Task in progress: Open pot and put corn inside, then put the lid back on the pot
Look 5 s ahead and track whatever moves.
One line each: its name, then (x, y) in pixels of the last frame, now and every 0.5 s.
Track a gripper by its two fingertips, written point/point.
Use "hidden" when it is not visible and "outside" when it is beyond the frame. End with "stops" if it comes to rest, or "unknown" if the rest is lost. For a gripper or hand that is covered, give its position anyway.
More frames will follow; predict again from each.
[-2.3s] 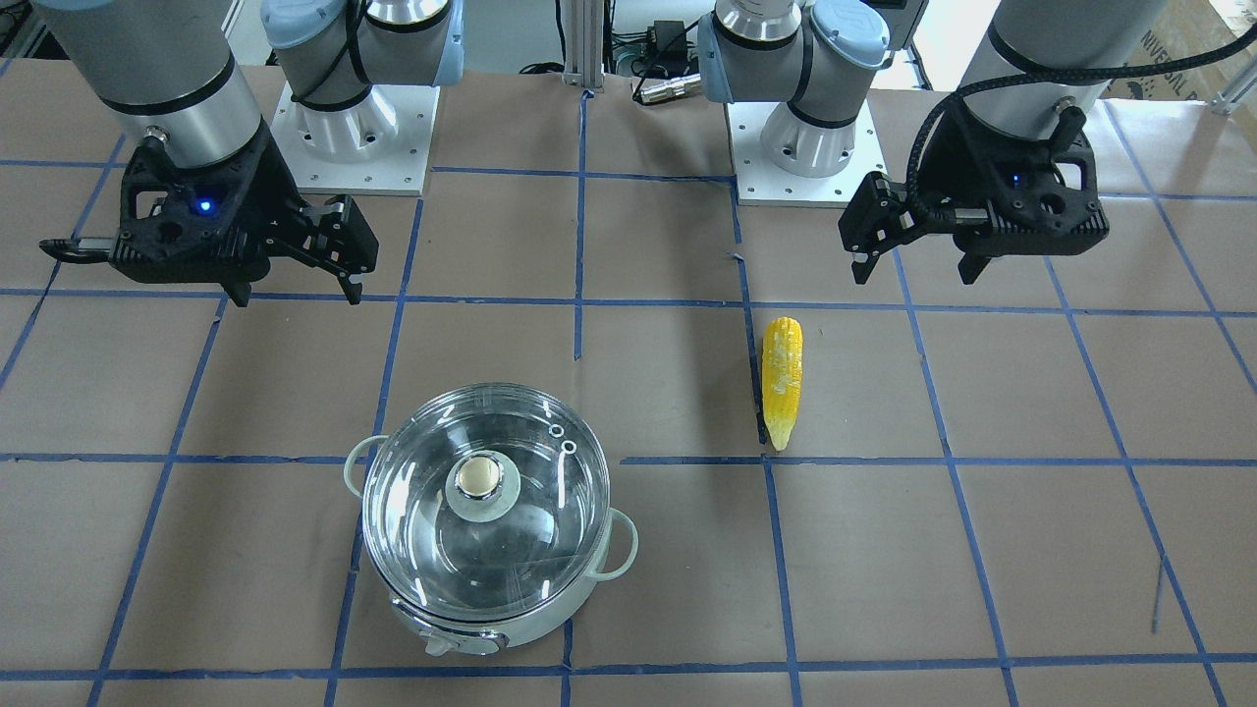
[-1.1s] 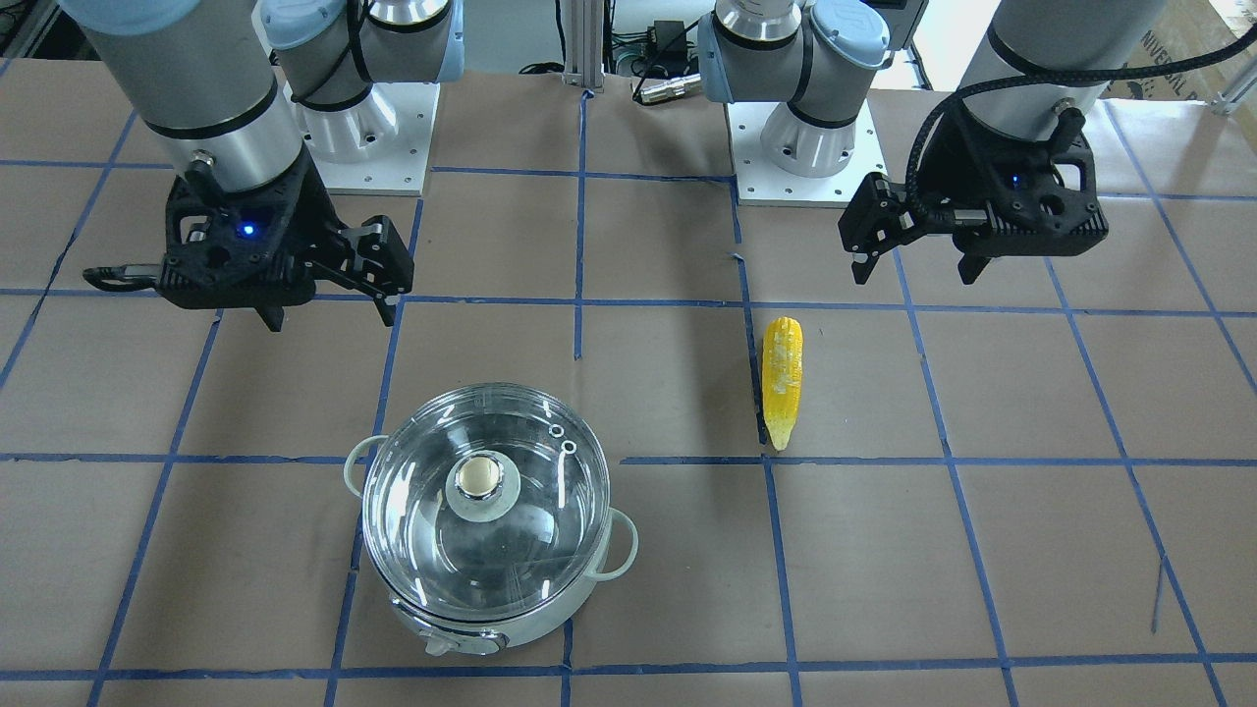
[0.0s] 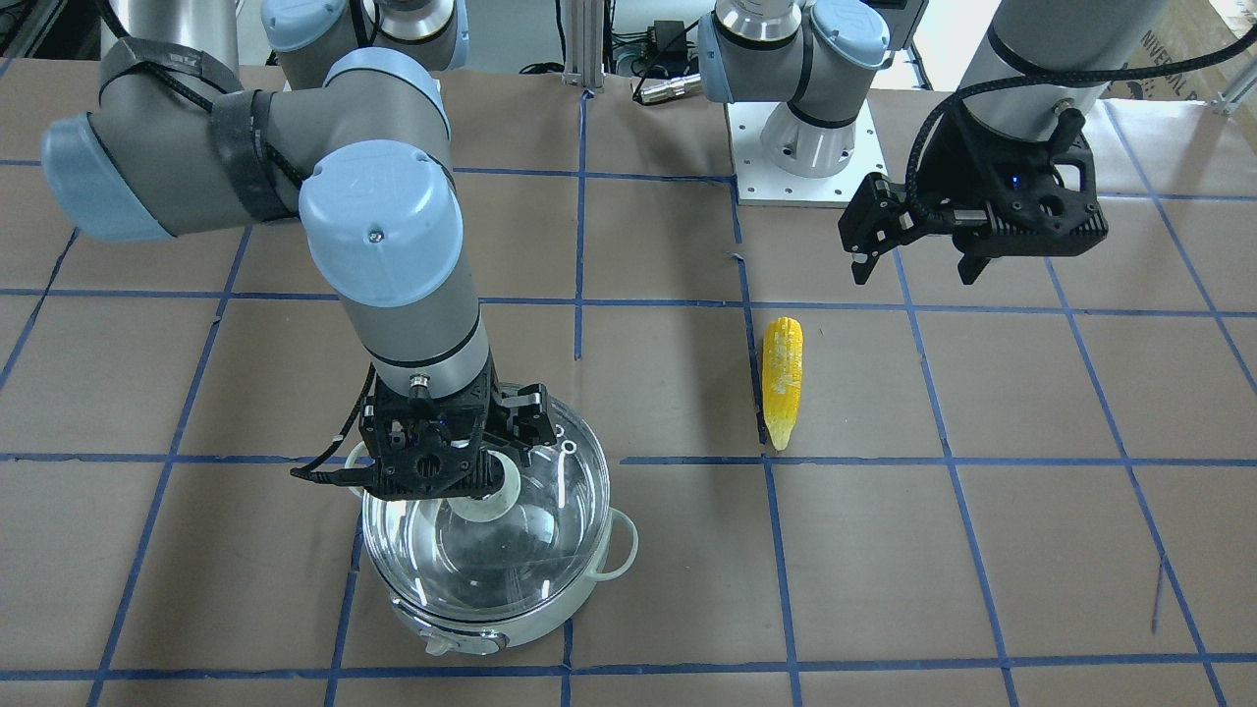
glass pot lid: (485, 497) (485, 497) (485, 497) (485, 497) (431, 454) (377, 411) (333, 372) (322, 346) (312, 319) (306, 306) (305, 306)
yellow corn cob: (782, 381) (782, 381) (782, 381) (782, 381) (782, 381) (782, 381) (782, 381) (782, 381) (782, 381) (787, 389) (799, 405)
robot's left gripper: (961, 278)/(862, 279) (961, 278)/(862, 279) (962, 277)/(862, 278) (962, 277)/(862, 278) (963, 275)/(864, 276) (963, 273)/(864, 274) (930, 300)/(838, 297) (875, 332)/(798, 324) (832, 367)/(766, 360) (819, 365)/(756, 358) (812, 368)/(765, 363)
robot's right gripper: (523, 467)/(427, 473) (528, 495)/(435, 501) (524, 501)/(442, 507) (508, 502)/(459, 505) (493, 478)/(443, 481) (440, 438)/(385, 440) (321, 352)/(262, 352) (312, 306)/(256, 305) stops

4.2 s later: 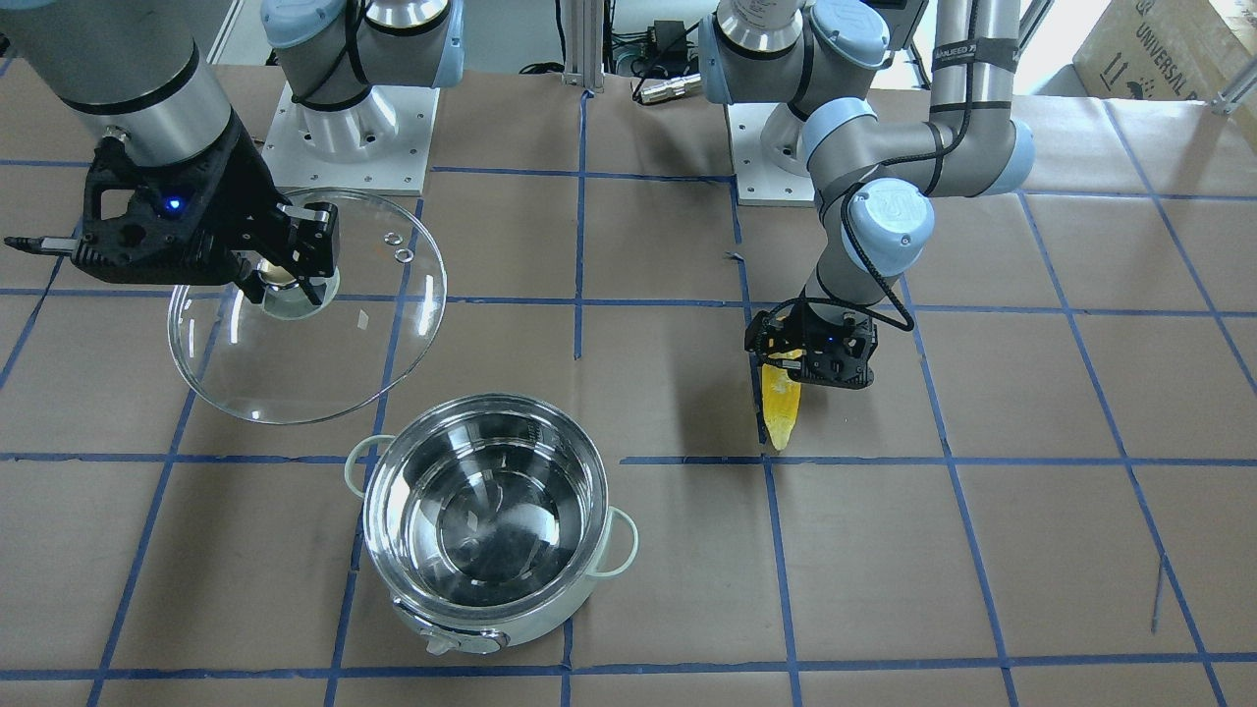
yellow corn cob: (782, 381) (793, 397) (804, 413) (796, 432) (716, 455) (605, 478) (569, 498) (534, 517) (511, 529) stops
robot's left gripper: (822, 369)/(758, 362) (816, 366)/(759, 359) (808, 378)/(781, 375) (822, 404)/(800, 401) (731, 412)/(706, 410) (587, 442)/(563, 442) (531, 480)/(507, 480) (525, 489)/(499, 489) (549, 490)/(475, 489) (572, 487)/(480, 486) (730, 456)/(630, 452)

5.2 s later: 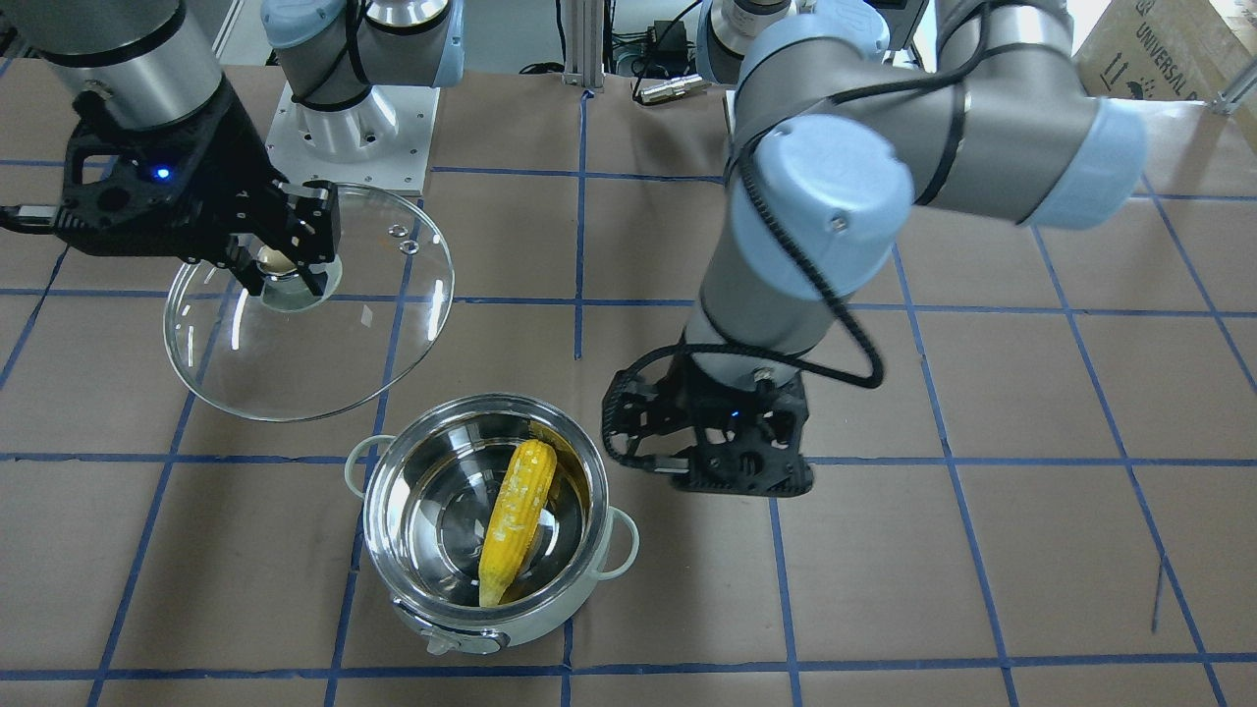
glass pot lid: (308, 302) (378, 375) (449, 447) (482, 486) stops
robot's left gripper: (795, 403)/(692, 395) (928, 270)/(819, 258) (935, 243)/(835, 234) (953, 241)/(854, 238) (956, 252)/(858, 252) stops
robot's right gripper: (376, 302)/(319, 306) (472, 388)/(419, 394) (500, 467)/(450, 472) (504, 492)/(455, 497) stops

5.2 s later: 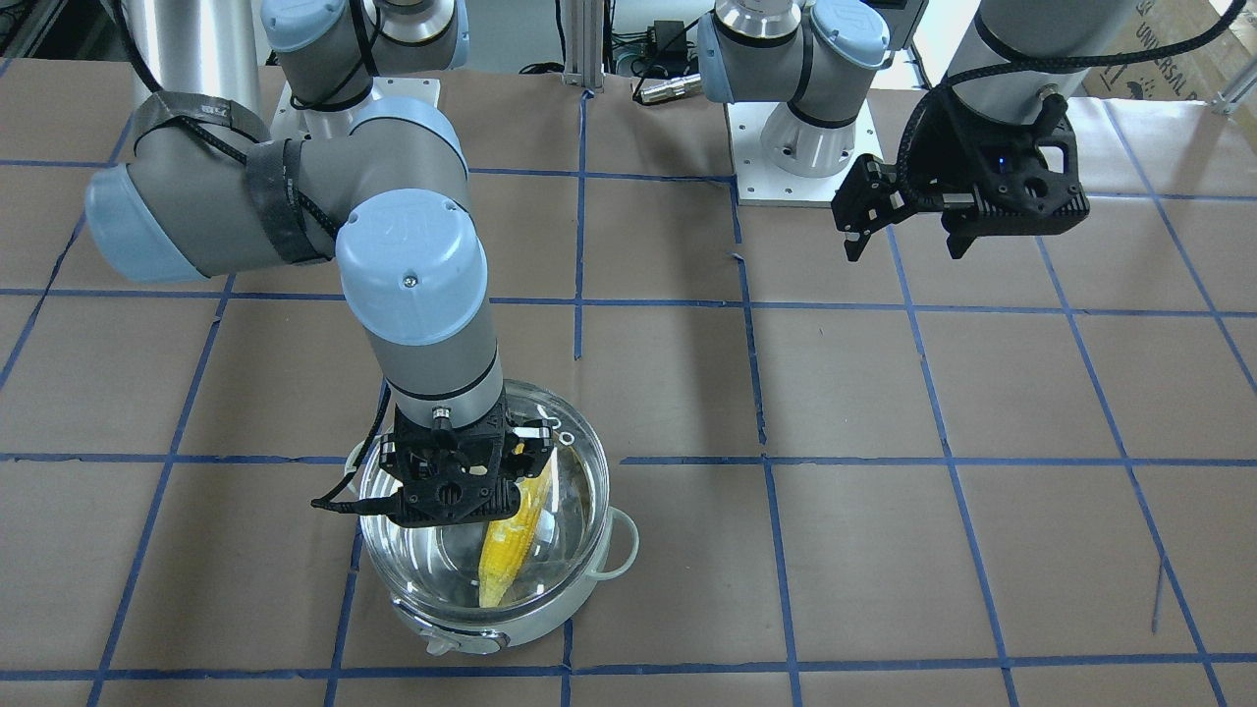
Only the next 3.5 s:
robot's right gripper: (507, 496)/(458, 500) (508, 496)/(459, 500) (509, 499)/(459, 504) (511, 504)/(459, 509) (511, 503)/(447, 509) (471, 468)/(370, 476) (341, 350)/(223, 352) (312, 302)/(202, 300)

